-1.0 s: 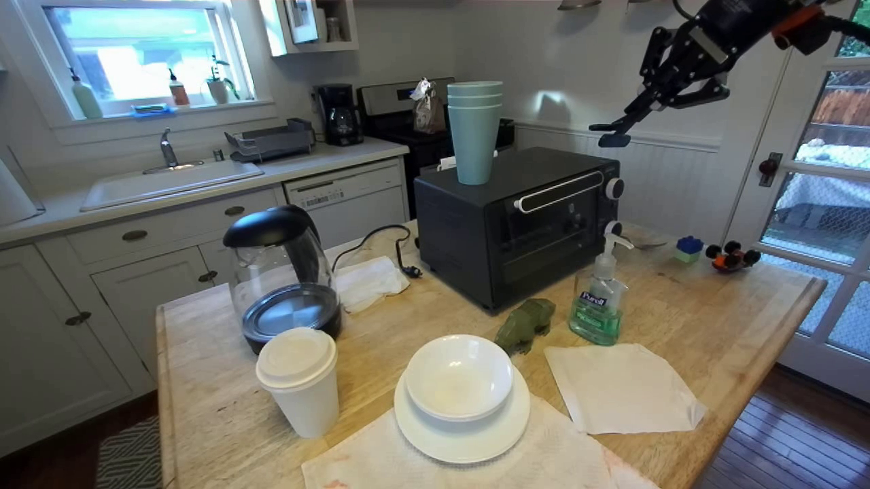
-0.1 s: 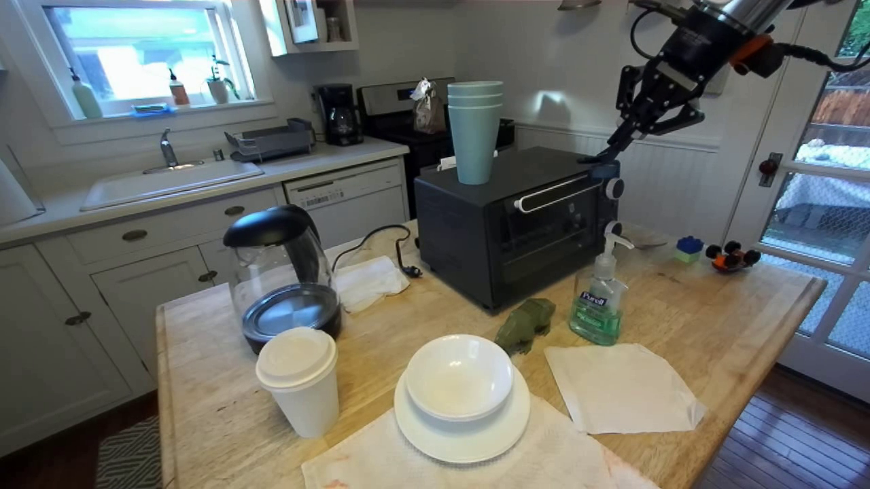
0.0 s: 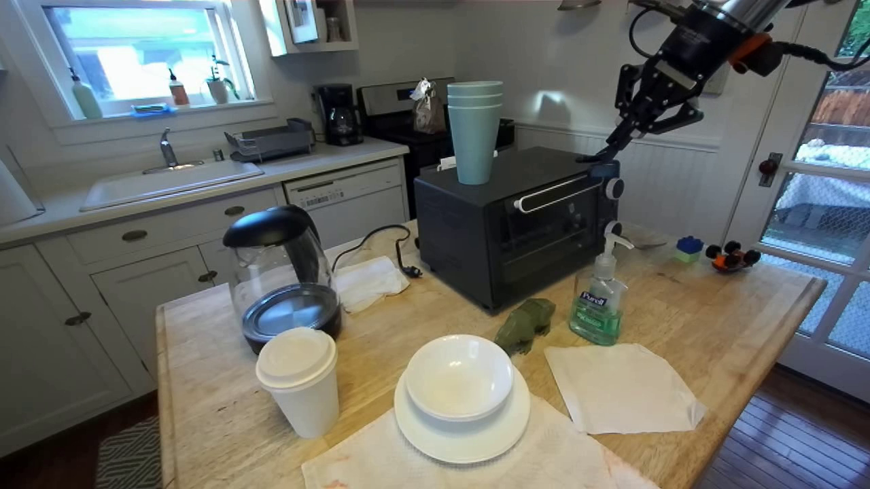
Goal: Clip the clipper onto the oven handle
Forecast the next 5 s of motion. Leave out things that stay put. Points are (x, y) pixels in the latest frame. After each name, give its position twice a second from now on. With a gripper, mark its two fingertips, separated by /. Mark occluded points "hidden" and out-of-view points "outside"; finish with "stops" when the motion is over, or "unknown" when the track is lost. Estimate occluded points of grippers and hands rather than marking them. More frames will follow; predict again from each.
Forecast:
black clip: (605, 155) (602, 154) (602, 158) (601, 161) (599, 165) (597, 168) (595, 171) stops
gripper: (612, 147)/(616, 151) (607, 146)/(612, 149) (608, 150)/(613, 153) (606, 157)/(611, 161) (604, 160)/(609, 163) (600, 162)/(605, 165) (598, 164)/(603, 167) (589, 160)/(605, 171) (575, 143)/(612, 169) (598, 90)/(635, 121) (624, 63)/(658, 90)

